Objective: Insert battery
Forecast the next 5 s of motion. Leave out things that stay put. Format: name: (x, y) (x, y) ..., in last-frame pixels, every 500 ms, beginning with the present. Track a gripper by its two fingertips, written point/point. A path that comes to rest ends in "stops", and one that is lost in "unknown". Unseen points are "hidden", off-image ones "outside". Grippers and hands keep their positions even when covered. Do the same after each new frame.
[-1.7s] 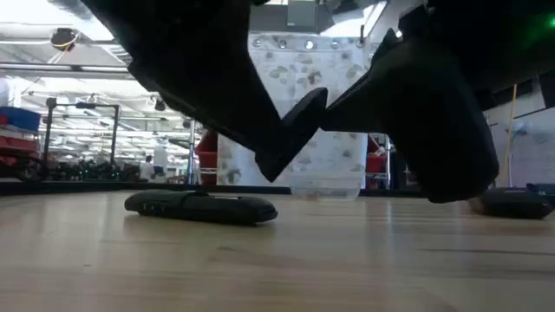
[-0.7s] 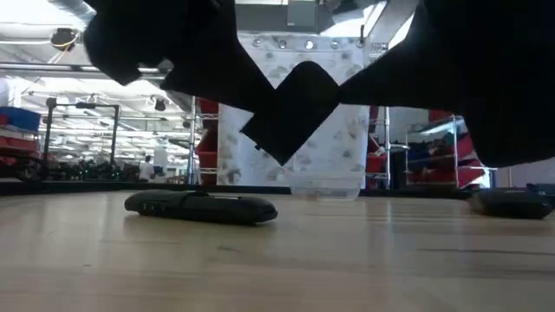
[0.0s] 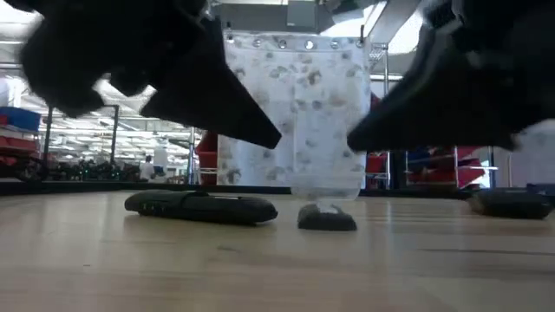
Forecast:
black battery cover: (327, 218) (335, 217) (342, 217) (345, 217) (356, 217) (401, 218) (405, 218) (409, 219) (418, 219) (430, 219) (412, 218)
left gripper: (274, 146)/(280, 137) (220, 167)/(226, 159) (177, 184)/(182, 177) (177, 184)/(182, 177) (177, 184)/(183, 177) (177, 184)/(182, 177) (179, 183)/(184, 176) stops
right gripper: (352, 148)/(349, 139) (328, 189)/(331, 177) (349, 221)/(347, 197) (386, 204)/(376, 175) (325, 190)/(336, 177) (335, 220)/(347, 190) (345, 221)/(355, 192) (355, 222)/(363, 194) (379, 223)/(384, 199) (412, 224)/(415, 207) (405, 226)/(412, 210)

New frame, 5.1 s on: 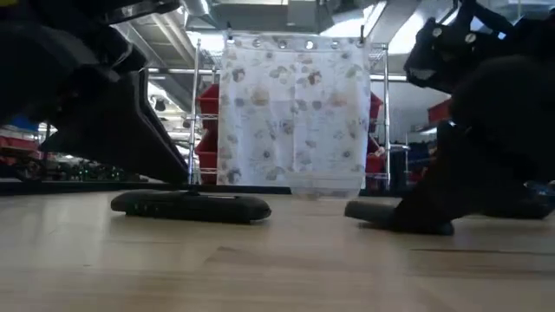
black battery cover: (400, 218) (380, 218) (333, 217) (329, 222) (327, 226) (332, 225) (337, 215) (338, 199) (332, 196) (299, 181) (266, 166)
left gripper: (182, 184)/(187, 177) (220, 185)/(227, 177) (199, 166)/(206, 159) (225, 206)/(226, 189) (252, 238)/(249, 214) (284, 235)/(283, 218) (307, 217)/(309, 205) (310, 182)/(317, 172) (307, 155)/(315, 146) (266, 138)/(273, 129) (225, 121)/(232, 112)
right gripper: (391, 226)/(401, 210) (373, 230)/(375, 207) (330, 228)/(330, 203) (327, 225)/(325, 203) (327, 224)/(324, 204) (344, 233)/(337, 207) (349, 235)/(347, 204) (347, 225)/(351, 193) (359, 208)/(356, 186) (327, 189)/(320, 168) (295, 169)/(284, 150)

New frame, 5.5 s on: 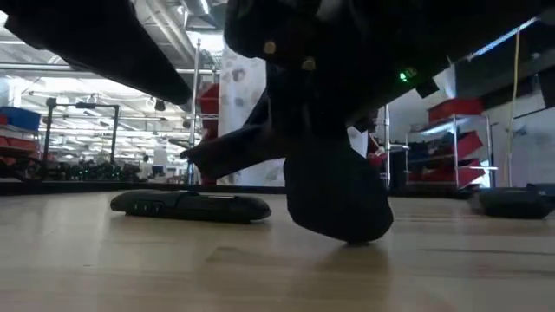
black remote control: (191, 206) (191, 206) (190, 206) (190, 205) (190, 205) (190, 205) (190, 205) (169, 210) hidden hidden hidden
black battery cover: (232, 151) (237, 162) (245, 170) (247, 175) (248, 171) (258, 165) (260, 172) (252, 187) (246, 196) (280, 165) (264, 157)
left gripper: (184, 104)/(191, 95) (181, 103)/(188, 95) (178, 105)/(185, 97) (177, 107)/(184, 98) (177, 107)/(184, 98) (177, 107)/(184, 98) (177, 107)/(184, 98) (179, 109)/(186, 99) (181, 110)/(188, 101) (43, 36)/(51, 27) outside
right gripper: (263, 150)/(247, 132) (262, 160)/(246, 143) (267, 169)/(251, 152) (269, 172)/(254, 157) (272, 162)/(261, 152) (278, 156)/(270, 147) (278, 162)/(270, 154) (275, 174)/(265, 166) (275, 182)/(264, 170) (311, 158)/(301, 144) (294, 152)/(285, 140)

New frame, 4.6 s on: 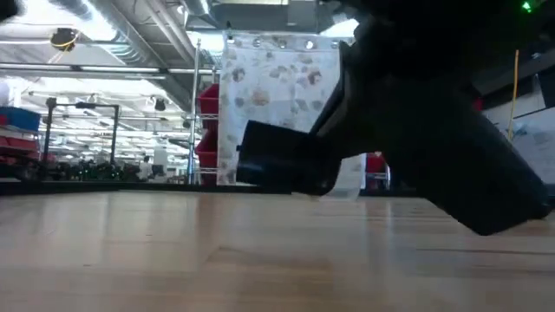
black battery cover: (288, 158) (258, 157) (276, 145) (343, 150) (369, 163) (400, 144) (436, 76) (425, 60) (408, 67) (405, 111) (414, 42)
left gripper: (9, 17)/(17, 9) outside outside (62, 121)/(69, 114) (99, 108)/(106, 96) (124, 94)/(129, 82) (129, 79)/(133, 71) (131, 71)/(134, 63) stops
right gripper: (320, 152)/(310, 138) (288, 152)/(279, 140) (301, 135)/(291, 127) (365, 144)/(357, 137) (391, 163)/(384, 154) (415, 152)/(413, 142) (438, 97)/(444, 88) (425, 81)/(433, 73) (405, 81)/(417, 73) (408, 121)/(416, 112) (411, 53)/(420, 45)

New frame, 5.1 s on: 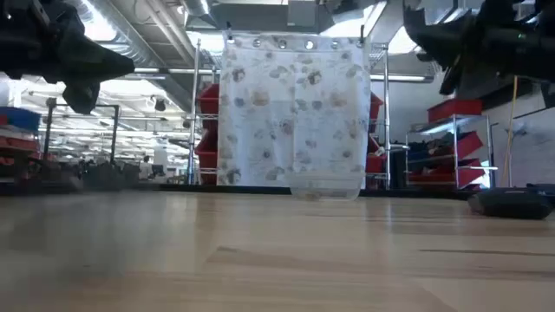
black remote control: (91, 186) (124, 211) (125, 211) (125, 211) (125, 211) (125, 211) (125, 211) (133, 213) (174, 221) stops
black battery cover: (416, 24) (377, 73) (299, 128) (236, 160) (219, 173) (222, 174) (230, 176) (245, 175) (265, 159) (271, 150) (265, 146)
left gripper: (130, 72)/(134, 63) (130, 71)/(134, 63) (133, 72)/(134, 64) (132, 83)/(133, 76) (116, 125)/(116, 120) (107, 163)/(92, 166) (84, 157)/(81, 144) (118, 231)/(127, 210) (199, 184)/(199, 178) (130, 220)/(134, 212) (155, 182)/(160, 174)
right gripper: (411, 35)/(421, 27) (383, 81)/(387, 73) (317, 132)/(312, 122) (255, 159)/(248, 145) (236, 170)/(233, 154) (238, 171)/(235, 156) (242, 174)/(238, 158) (260, 171)/(256, 157) (283, 158)/(280, 145) (297, 146)/(289, 133) (290, 142)/(281, 129)

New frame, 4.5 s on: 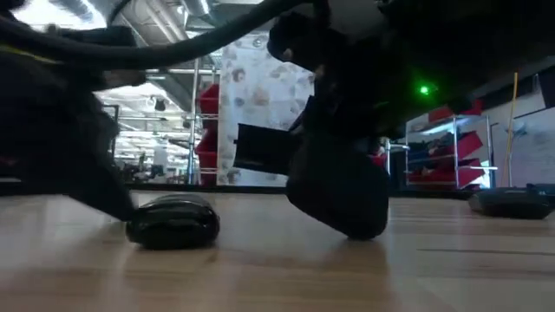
black battery cover: (271, 150) (265, 146) (259, 143) (253, 139) (249, 137) (245, 134) (245, 94) (222, 108) (230, 86) (231, 79) (229, 74)
left gripper: (130, 220)/(134, 212) (155, 182)/(160, 174) (181, 145)/(186, 136) (199, 123)/(205, 113) (207, 124)/(212, 110) (215, 124)/(219, 108) (221, 90)/(223, 68) (196, 99)/(206, 87) (206, 81)/(211, 63) (206, 72)/(209, 55) (207, 70)/(208, 53)
right gripper: (297, 146)/(289, 133) (290, 142)/(281, 129) (283, 138)/(273, 125) (279, 138)/(269, 123) (277, 143)/(271, 127) (276, 149)/(273, 130) (360, 160)/(347, 136) (317, 115)/(319, 48) (276, 114)/(271, 55) (259, 111)/(255, 54) (258, 102)/(261, 73)

